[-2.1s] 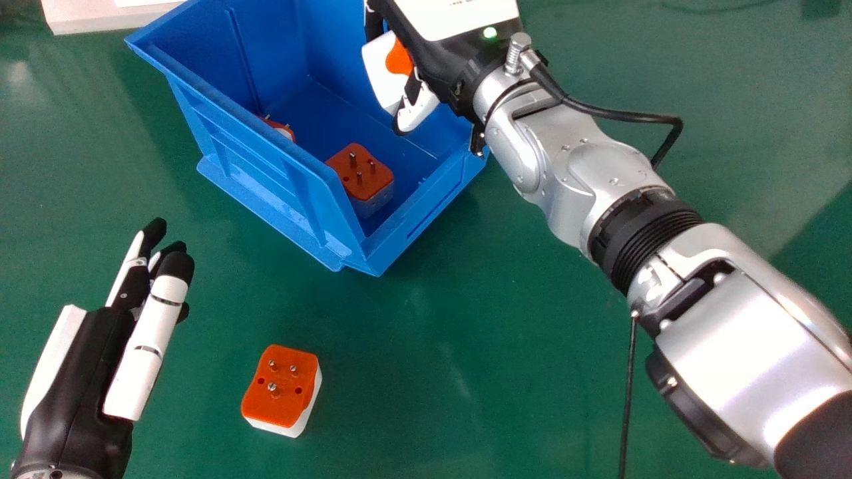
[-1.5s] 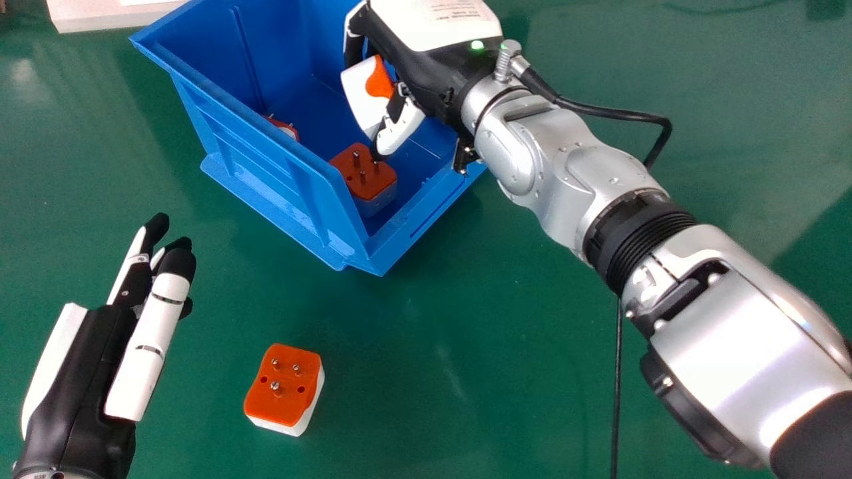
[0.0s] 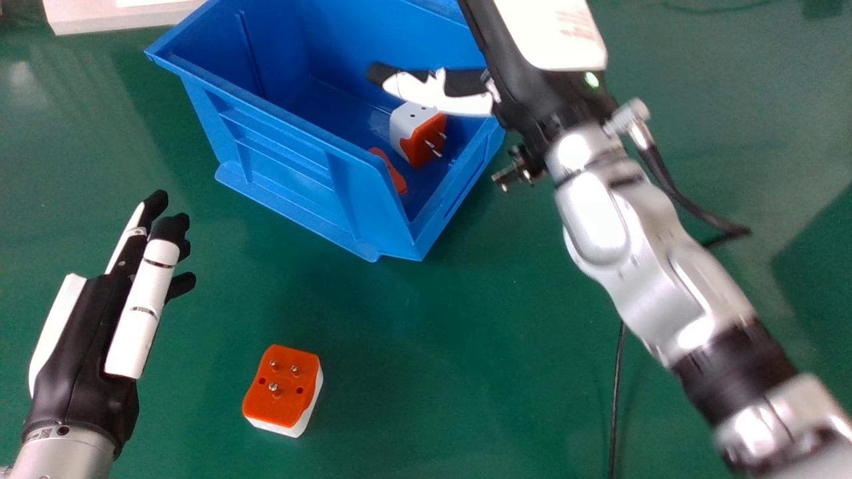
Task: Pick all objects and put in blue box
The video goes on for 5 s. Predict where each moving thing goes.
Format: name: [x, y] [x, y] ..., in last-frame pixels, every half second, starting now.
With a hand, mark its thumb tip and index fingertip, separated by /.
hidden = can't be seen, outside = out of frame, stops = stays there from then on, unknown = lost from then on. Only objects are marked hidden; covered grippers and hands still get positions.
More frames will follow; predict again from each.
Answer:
left robot hand: [172, 224]/[158, 198] [168, 217]/[159, 196] [167, 216]/[161, 196] [168, 218]/[163, 197] [168, 217]/[163, 197] [171, 214]/[165, 192] [178, 211]/[170, 189] [189, 209]/[178, 187] [193, 209]/[181, 188] [198, 209]/[185, 188] [203, 209]/[188, 188]
right robot hand: [375, 72]/[415, 0] [443, 256]/[494, 119] [456, 380]/[472, 230] [433, 462]/[382, 337] [349, 473]/[294, 358] [329, 445]/[242, 361] [343, 426]/[233, 362] [359, 441]/[230, 381] [357, 444]/[236, 383] [352, 448]/[243, 386] [347, 452]/[250, 389]

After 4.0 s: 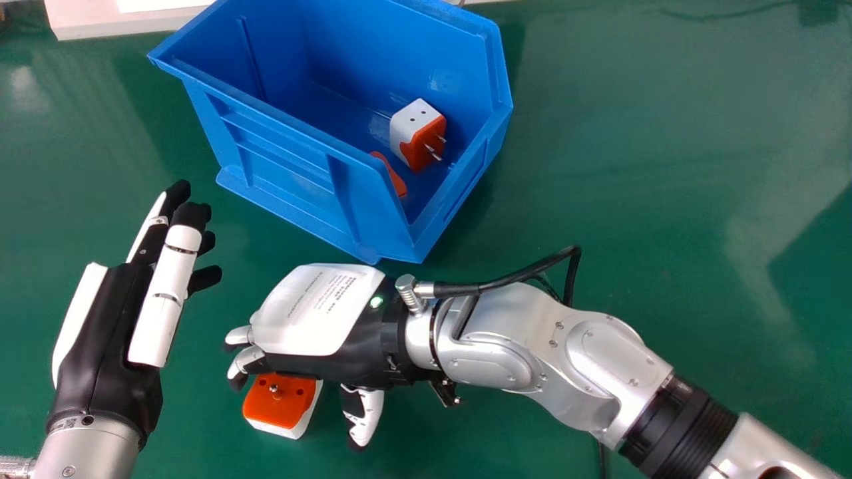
orange and white plug adapter: [282, 391] [287, 393] [291, 395] [294, 397] [300, 401] [310, 408] [316, 411] [317, 410] [318, 408] [321, 406] [343, 395]
left robot hand: [193, 209]/[181, 188] [198, 209]/[185, 188] [203, 209]/[188, 188] [206, 213]/[191, 191] [211, 216]/[195, 192] [217, 216]/[201, 192] [218, 217]/[202, 192] [218, 216]/[201, 191] [218, 213]/[202, 188] [220, 208]/[203, 182] [217, 201]/[200, 178]
right robot hand: [357, 444]/[236, 383] [352, 448]/[243, 386] [347, 452]/[250, 389] [351, 444]/[254, 390] [353, 435]/[262, 389] [348, 434]/[274, 391] [350, 435]/[285, 394] [351, 435]/[291, 394] [351, 436]/[292, 391] [354, 435]/[296, 388] [373, 427]/[317, 374]

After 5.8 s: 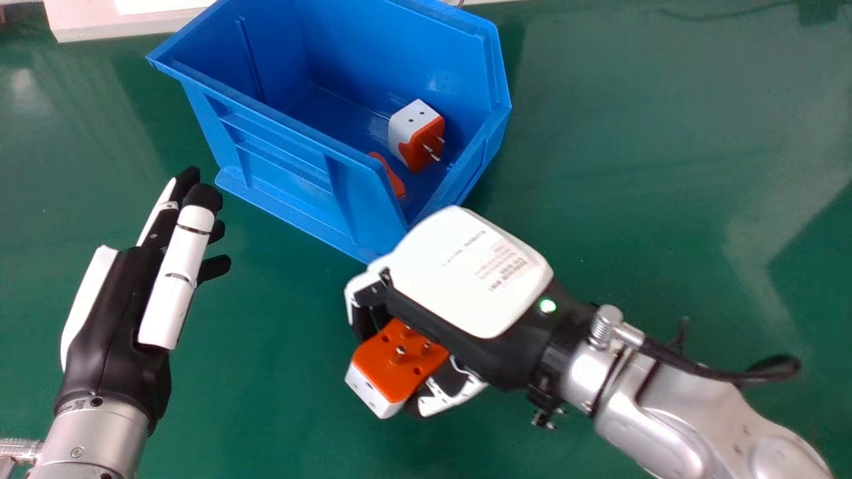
orange and white plug adapter: [397, 366] [470, 340] [513, 258] [506, 170] [432, 95] [371, 72] [348, 85] [364, 97] [351, 127] [349, 118] [351, 113]
right robot hand: [415, 407]/[369, 338] [481, 387]/[446, 310] [517, 306]/[493, 225] [508, 218]/[487, 135] [441, 141]/[412, 62] [387, 113]/[351, 37] [368, 122]/[329, 50] [386, 133]/[348, 64] [399, 127]/[339, 19] [411, 119]/[349, 2] [426, 108]/[406, 0]

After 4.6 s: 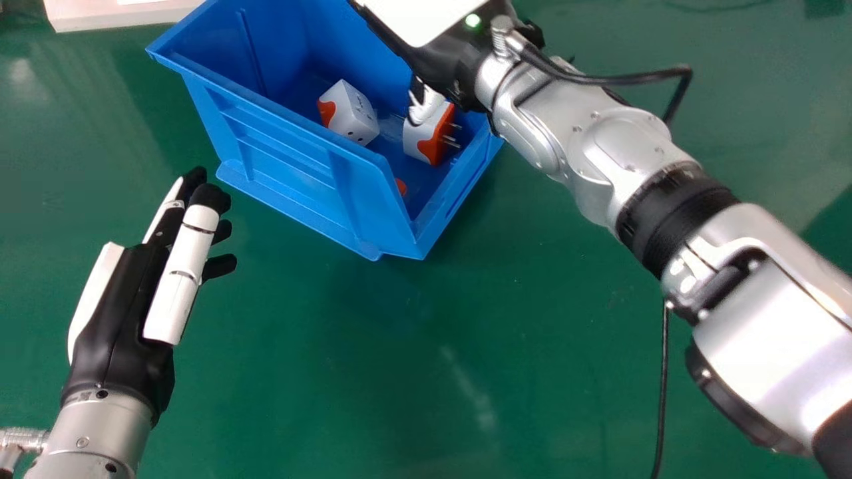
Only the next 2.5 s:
left robot hand: [210, 192]/[198, 174] [209, 183]/[196, 168] [204, 183]/[189, 166] [205, 189]/[188, 171] [187, 197]/[175, 178] [165, 206]/[158, 186]
right robot hand: [414, 117]/[353, 0] [443, 141]/[442, 15] [517, 274]/[600, 86] [549, 264]/[666, 133] [594, 254]/[682, 163] [643, 245]/[686, 189]

